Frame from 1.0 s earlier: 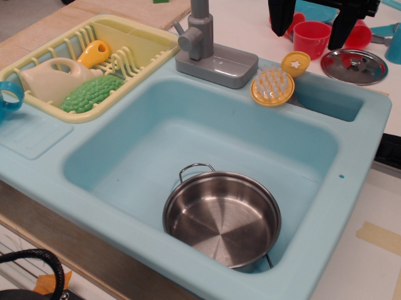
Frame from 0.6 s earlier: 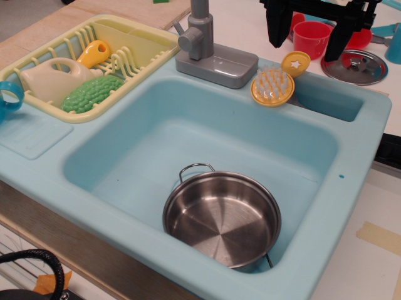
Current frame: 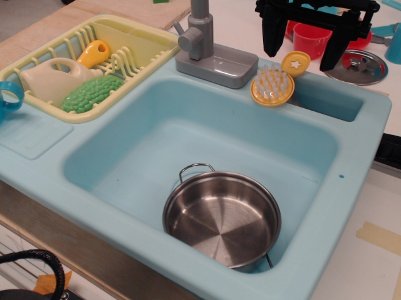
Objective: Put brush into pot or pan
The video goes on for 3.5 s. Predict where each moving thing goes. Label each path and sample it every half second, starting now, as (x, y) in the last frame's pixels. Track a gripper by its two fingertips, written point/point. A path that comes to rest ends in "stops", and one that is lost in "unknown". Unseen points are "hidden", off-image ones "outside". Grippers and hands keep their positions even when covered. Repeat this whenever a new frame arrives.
yellow dish brush: (279, 80) (279, 80) (281, 81) (271, 82) (277, 98) (250, 141) (236, 178) (225, 209)
black robot gripper: (271, 56)/(324, 71) (268, 67)/(320, 81) (259, 76)/(308, 88) (259, 83)/(288, 91) (265, 103)/(292, 109) (233, 138)/(267, 142) (209, 168)/(260, 170) (190, 192)/(254, 193)

